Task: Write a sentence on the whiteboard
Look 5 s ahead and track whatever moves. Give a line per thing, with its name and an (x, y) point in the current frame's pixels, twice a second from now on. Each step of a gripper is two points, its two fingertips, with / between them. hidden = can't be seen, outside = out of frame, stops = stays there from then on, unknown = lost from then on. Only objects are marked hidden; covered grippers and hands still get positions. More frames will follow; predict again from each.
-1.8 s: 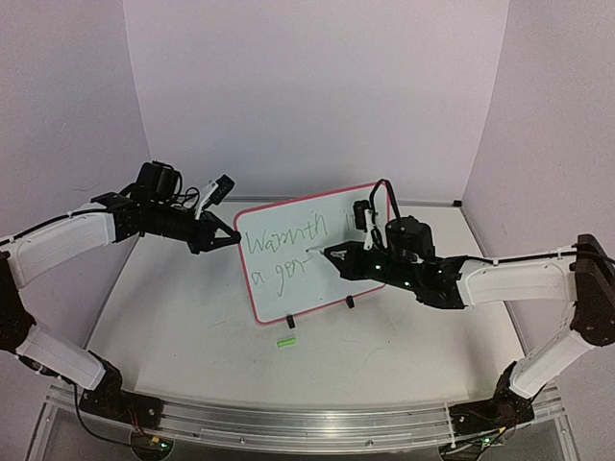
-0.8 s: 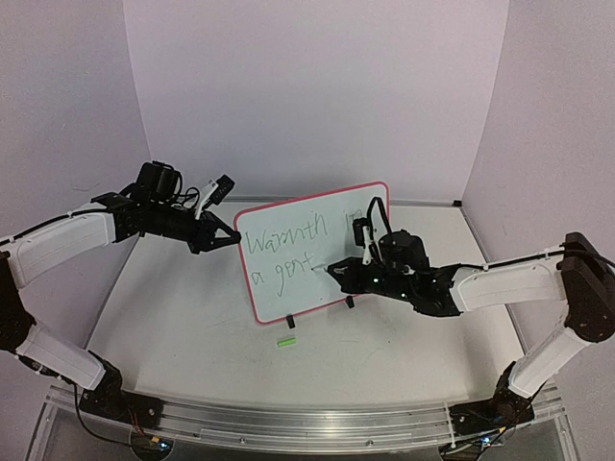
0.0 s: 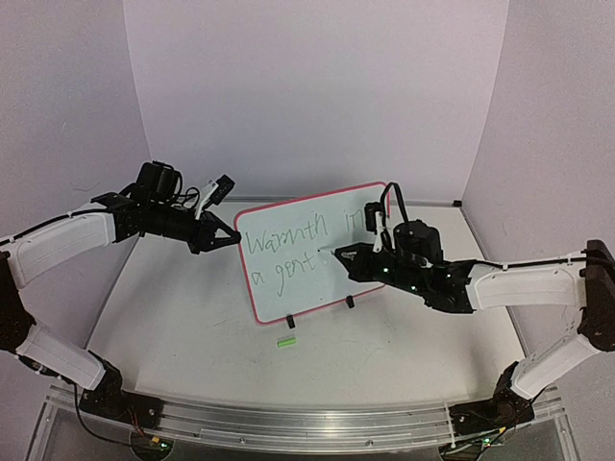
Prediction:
white marker pen: (339, 252) (334, 250) (337, 263) (342, 262) (343, 262) (345, 261) (344, 259) (341, 262) (341, 266) (343, 267) (350, 263)
right gripper: (333, 254)/(334, 250) (328, 251)/(329, 247) (331, 265)/(332, 261) (336, 263)/(337, 259) (337, 264)/(338, 260) (339, 263)/(340, 259) (339, 261)/(340, 256) (336, 264)/(336, 259) (335, 268)/(336, 264) (338, 269)/(339, 265) (344, 265)/(346, 261)

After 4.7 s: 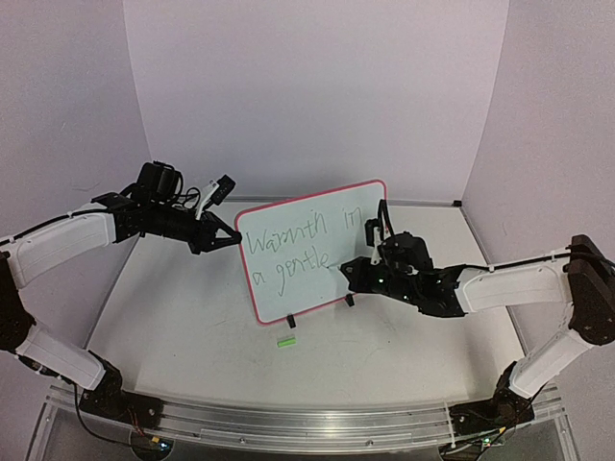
white marker pen: (344, 267) (354, 261) (364, 255) (372, 251) (365, 253) (366, 250) (367, 246) (366, 245) (365, 250) (370, 250) (372, 250)
right gripper: (338, 269)/(340, 265) (348, 263)/(350, 259) (359, 256)/(360, 252) (366, 252)/(367, 248) (360, 254)/(361, 250) (361, 252)/(362, 248) (362, 248)/(363, 244) (360, 247)/(361, 243) (360, 252)/(361, 248) (365, 252)/(366, 248) (367, 252)/(368, 248)

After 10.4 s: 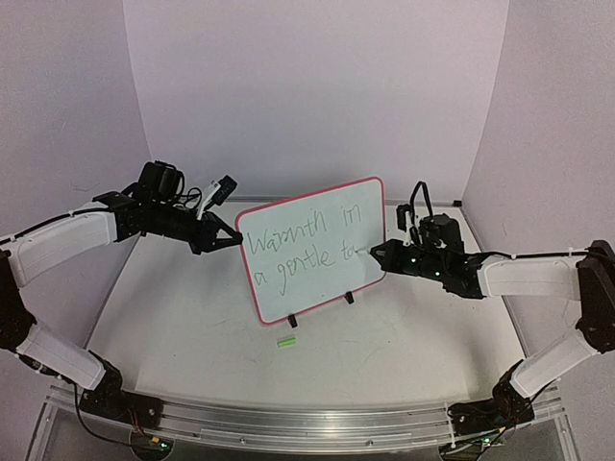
white marker pen: (373, 252) (375, 250) (377, 244) (377, 244) (379, 249) (386, 245) (384, 243) (380, 243) (378, 247) (381, 246) (387, 240)
right gripper: (369, 254)/(370, 250) (371, 251)/(372, 247) (373, 246)/(374, 242) (373, 246)/(374, 242) (375, 251)/(376, 247) (383, 247)/(383, 242) (381, 245)/(382, 241) (376, 245)/(377, 241) (374, 249)/(375, 245) (377, 248)/(378, 244) (384, 241)/(385, 237)

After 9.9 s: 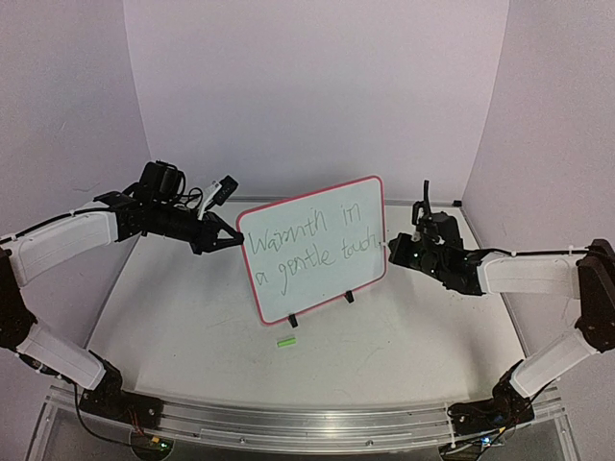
white marker pen: (390, 244) (410, 244) (420, 248) (414, 260) (409, 271) (403, 281) (396, 288) (388, 295) (382, 301) (384, 297) (386, 297)
left gripper: (243, 239)/(241, 235) (243, 239)/(241, 235) (240, 247)/(238, 243) (231, 266)/(229, 262) (222, 285)/(220, 280) (222, 303)/(222, 297) (245, 321)/(250, 314) (267, 340)/(279, 330) (286, 355)/(302, 344) (286, 349)/(293, 344) (287, 347)/(292, 343)
right gripper: (387, 246)/(389, 241) (406, 246)/(409, 242) (416, 250)/(418, 246) (410, 261)/(412, 257) (404, 272)/(405, 268) (398, 282)/(399, 278) (389, 289)/(390, 285) (381, 297)/(382, 292) (374, 303)/(375, 298) (376, 299)/(377, 294) (379, 298)/(380, 294)

